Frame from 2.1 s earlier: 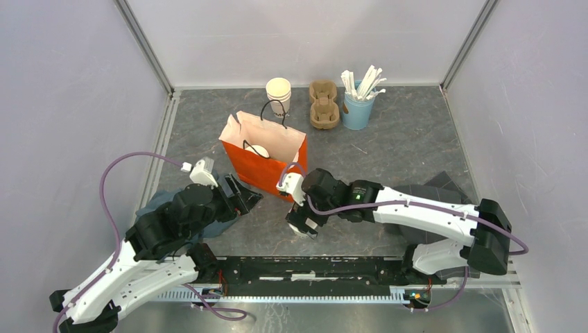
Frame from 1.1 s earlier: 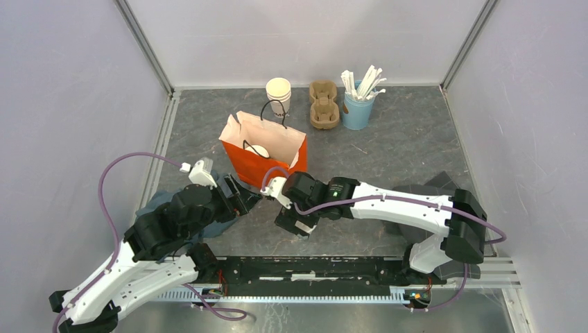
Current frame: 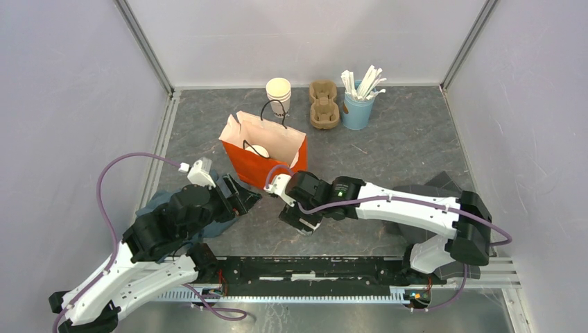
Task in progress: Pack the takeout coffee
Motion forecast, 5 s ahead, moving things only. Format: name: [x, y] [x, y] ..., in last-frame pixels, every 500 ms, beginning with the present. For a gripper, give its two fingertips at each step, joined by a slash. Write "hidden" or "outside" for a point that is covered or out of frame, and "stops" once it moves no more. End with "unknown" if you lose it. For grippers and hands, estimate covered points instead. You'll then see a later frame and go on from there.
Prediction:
white lidded coffee cup: [306, 222] [307, 222] [318, 215] [330, 208] [337, 200] [338, 192] [335, 177] [323, 159] [309, 153] [297, 153] [285, 153]
robot's left gripper: [241, 202]/[260, 194] [241, 201]/[260, 194] [235, 200]/[255, 192] [232, 186]/[254, 179] [215, 120]/[241, 112] [218, 116]/[241, 110] [239, 116]/[246, 114] [245, 120]/[245, 120] [243, 119]/[243, 119] stops
robot's right gripper: [300, 226]/[310, 205] [302, 226]/[314, 206] [317, 215]/[332, 199] [327, 207]/[344, 194] [334, 202]/[351, 188] [334, 193]/[352, 180] [334, 177]/[351, 162] [326, 160]/[343, 140] [309, 166]/[318, 142] [276, 173]/[285, 148] [276, 159]/[290, 136]

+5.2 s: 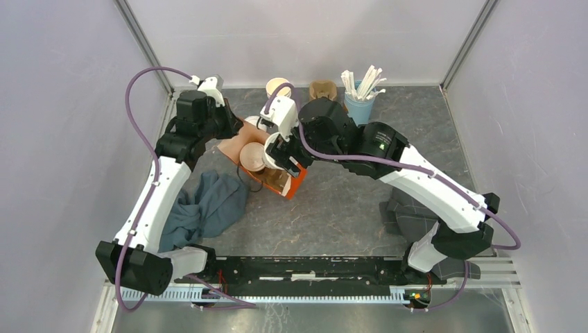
orange paper bag: [263, 159] [263, 159] [265, 160] [266, 168] [268, 169] [268, 169] [269, 166] [276, 166] stops
white lidded coffee cup: [279, 153] [279, 165] [279, 173] [275, 175] [274, 176] [274, 177] hidden hidden hidden hidden hidden
white lidded coffee cup: [254, 157] [253, 157] [254, 158] [254, 164] [255, 165] [255, 166] hidden hidden hidden hidden [266, 172]
robot's left gripper: [242, 123]/[242, 123] [244, 122]/[244, 122] [241, 123]/[241, 123] [243, 127]/[243, 127] [245, 128]/[245, 128] [246, 127]/[246, 127] [248, 125]/[248, 125] [250, 131]/[250, 131] stops
robot's right gripper: [277, 161]/[291, 137] [271, 171]/[283, 147] [272, 171]/[286, 149] [267, 173]/[281, 151] [264, 172]/[279, 151] [262, 175]/[275, 154] [272, 180]/[283, 158] [282, 179]/[291, 157] [287, 176]/[295, 153] stops

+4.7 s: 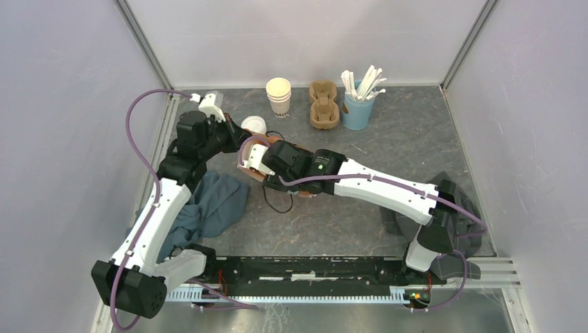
orange paper bag: [278, 166] [279, 169] [280, 172] [280, 174] [281, 177] [283, 177] [285, 176] [295, 169] [293, 164] stops
white lidded coffee cup: hidden hidden hidden hidden [299, 181] [300, 181] [303, 180] [313, 172] [309, 164] stops
white lidded coffee cup: hidden [266, 172] [266, 173] [267, 174] [268, 175] [270, 176] [273, 175] [282, 173] [278, 165] stops
robot's left gripper: [251, 134]/[251, 134] [253, 140]/[253, 140] [255, 147]/[255, 147] [255, 147]/[255, 147] [256, 145]/[256, 145] [257, 144]/[257, 144] [258, 143]/[258, 143] [259, 144]/[259, 144] [254, 145]/[259, 143] [242, 135]/[259, 129] [235, 136]/[253, 130]
robot's right gripper: [291, 179]/[298, 157] [290, 181]/[298, 159] [293, 186]/[300, 165] [296, 188]/[304, 168] [293, 191]/[302, 166] [288, 187]/[299, 163] [286, 179]/[299, 155] [290, 138]/[312, 113] [304, 106]/[331, 89] [352, 83]/[372, 78] [350, 85]/[360, 81]

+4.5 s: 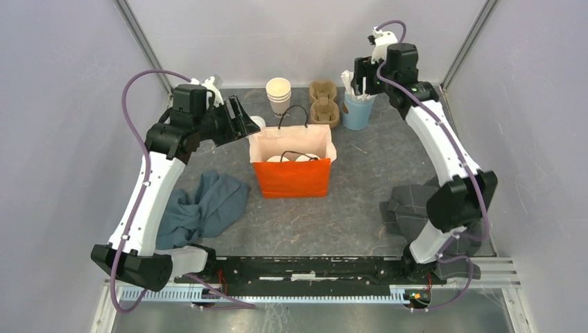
white wrapped straw: [362, 89] [362, 89] [362, 89] [362, 89] [358, 91] [344, 104] [330, 118] [296, 141] [288, 159] [294, 159] [296, 159]
robot's right gripper: [352, 83]/[371, 79] [350, 85]/[360, 81] [350, 84]/[358, 81] [351, 89]/[356, 87] [352, 81]/[352, 81] [361, 50]/[361, 50] [352, 84]/[352, 84] [301, 116]/[301, 116] [293, 151]/[293, 151] [308, 113]/[327, 103] [342, 95]/[359, 89]

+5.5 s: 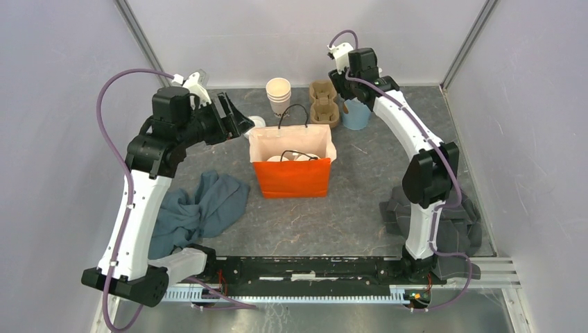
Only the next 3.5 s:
white wrapped straw: hidden hidden [356, 85] [336, 104] [300, 129] [299, 137] [307, 150] [307, 151]
robot's left gripper: [234, 129]/[253, 123] [232, 128]/[252, 122] [233, 130]/[253, 125] [234, 137]/[253, 135] [232, 137]/[250, 135] [228, 133]/[247, 131] [203, 122]/[226, 120] unknown
robot's right gripper: [340, 92]/[351, 85] [346, 94]/[348, 93] [355, 69]/[355, 69] [356, 86]/[356, 86] [304, 111]/[304, 111] [286, 127]/[302, 112] [363, 102]/[397, 87] unknown

